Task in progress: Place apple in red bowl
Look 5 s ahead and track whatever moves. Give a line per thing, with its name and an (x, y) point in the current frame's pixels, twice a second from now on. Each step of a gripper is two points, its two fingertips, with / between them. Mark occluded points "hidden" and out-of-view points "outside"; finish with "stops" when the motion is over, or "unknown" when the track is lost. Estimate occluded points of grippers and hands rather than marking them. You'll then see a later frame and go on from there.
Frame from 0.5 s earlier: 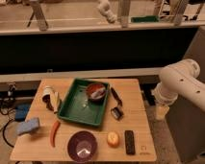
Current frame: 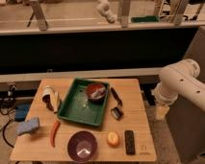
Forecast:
robot's right gripper: (158, 118)/(152, 95) (158, 118)/(152, 95) (158, 119)/(152, 95) (158, 121)/(149, 98) (155, 124)/(144, 100) (153, 126)/(140, 102) (148, 128)/(133, 105) (144, 131)/(127, 109) (140, 135)/(121, 113) (135, 138)/(115, 118) (133, 140)/(112, 121)

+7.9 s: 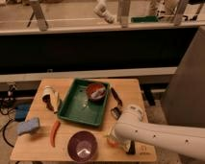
yellow-red apple: (113, 139) (113, 139) (113, 139) (113, 139) (113, 139) (114, 138) (116, 135) (118, 132) (119, 129) (121, 126) (123, 123)
robot's right gripper: (125, 149)/(103, 136) (127, 151)/(105, 139) (126, 150)/(110, 141) (132, 145)/(111, 134) (124, 148)/(102, 136) (118, 148)/(96, 137) (118, 146)/(97, 135) (117, 145)/(99, 135) (116, 144)/(102, 136) (114, 141)/(110, 139) (117, 137)/(113, 136)

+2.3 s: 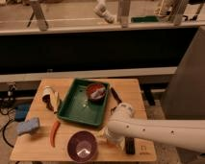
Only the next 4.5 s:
yellow-red apple: (113, 139) (115, 136) (117, 133) (119, 130) (121, 127) (122, 124) (124, 121) (126, 118) (128, 115) (129, 113)
robot's right gripper: (119, 149)/(97, 137) (118, 147)/(96, 136) (119, 145)/(98, 134) (117, 144)/(101, 135) (115, 143)/(107, 138) (115, 140)/(112, 138) (122, 134)/(118, 132) (127, 126)/(124, 124) (127, 120)/(123, 117) (125, 112)/(122, 109)

